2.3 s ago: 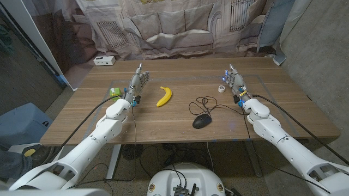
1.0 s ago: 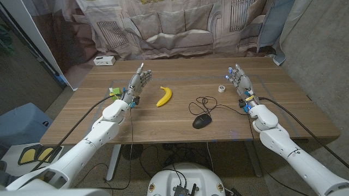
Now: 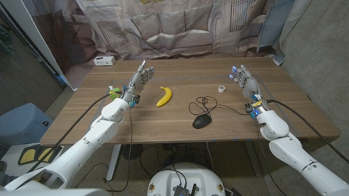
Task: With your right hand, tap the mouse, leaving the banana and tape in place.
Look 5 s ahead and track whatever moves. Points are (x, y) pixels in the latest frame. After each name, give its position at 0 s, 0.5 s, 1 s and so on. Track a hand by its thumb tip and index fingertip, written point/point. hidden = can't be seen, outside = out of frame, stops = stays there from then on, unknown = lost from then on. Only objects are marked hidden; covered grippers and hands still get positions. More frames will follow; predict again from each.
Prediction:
right robot hand: (242, 65)/(230, 76) (242, 69)/(230, 80) (244, 73)/(231, 83) (249, 78)/(235, 87) (252, 83)/(237, 92) (252, 88)/(238, 95) (248, 92)/(236, 97) (241, 94)/(235, 97) (236, 97)/(235, 96) (230, 99)/(236, 95) (226, 101)/(232, 91)

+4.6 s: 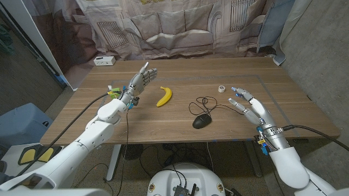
right robot hand: (229, 99)/(236, 95) (226, 101)/(232, 90) (222, 104)/(227, 89) (217, 106)/(222, 92) (213, 108)/(217, 94) (211, 109)/(215, 96) (209, 110)/(213, 97) (207, 112)/(209, 98) (205, 113)/(208, 101) (203, 114)/(206, 103) (202, 115)/(206, 106)

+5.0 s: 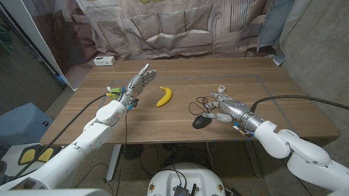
right robot hand: (202, 115)/(206, 106) (202, 117)/(205, 108) (201, 118)/(205, 110) stops

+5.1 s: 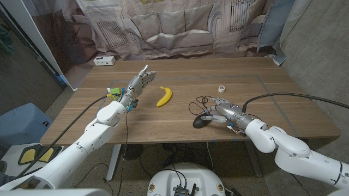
left robot hand: (147, 65)/(155, 71) (147, 65)/(155, 71) (147, 65)/(155, 71) (148, 65)/(157, 71) (149, 64)/(158, 71) (151, 64)/(159, 71) (150, 63)/(159, 69) (149, 62)/(158, 69) (151, 60)/(159, 67) (153, 60)/(161, 66) (154, 59)/(162, 65)
right robot hand: (201, 118)/(205, 111) (202, 115)/(206, 108) (202, 113)/(206, 106) (203, 112)/(207, 99) (203, 111)/(209, 91) (202, 105)/(209, 87) (202, 96)/(209, 81) (205, 86)/(212, 75) (208, 78)/(214, 69) (213, 71)/(217, 66) (219, 67)/(220, 64)

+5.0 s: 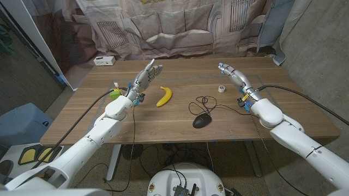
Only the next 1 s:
right robot hand: (219, 67)/(220, 64) (222, 62)/(222, 71) (225, 60)/(220, 70)

